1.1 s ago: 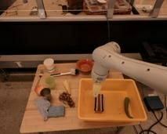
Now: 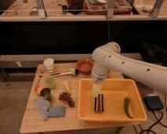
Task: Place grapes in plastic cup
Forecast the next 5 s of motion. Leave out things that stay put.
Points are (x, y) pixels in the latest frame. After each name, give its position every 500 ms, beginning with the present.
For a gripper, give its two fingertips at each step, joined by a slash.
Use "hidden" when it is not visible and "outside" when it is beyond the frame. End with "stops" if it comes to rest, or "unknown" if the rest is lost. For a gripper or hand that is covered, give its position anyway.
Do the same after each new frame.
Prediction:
robot's right gripper: (94, 94)/(93, 76) (94, 94)/(93, 76) (94, 94)/(93, 76) (92, 92)/(90, 74) (74, 93)/(72, 75) (64, 96)/(61, 80) (65, 97)/(62, 82) (64, 100)/(63, 92) (64, 100)/(61, 89) (64, 102)/(60, 87) (63, 102)/(59, 90)

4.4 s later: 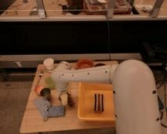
bunch of dark red grapes: (67, 99) (68, 100) (69, 100) (69, 92) (68, 83) (67, 76) (61, 73) (56, 69) (51, 70) (47, 72) (47, 75)
blue-green sponge: (56, 111) (57, 109) (57, 107) stops
robot's right gripper: (64, 102)/(60, 87) (63, 103)/(59, 89) (62, 100)/(61, 94) (62, 97)/(61, 95) (62, 86)/(61, 84) (62, 73)/(61, 70) (60, 66)/(60, 63) (52, 64)/(52, 61) (43, 64)/(43, 61) (42, 66)/(42, 64) (41, 71)/(41, 68)

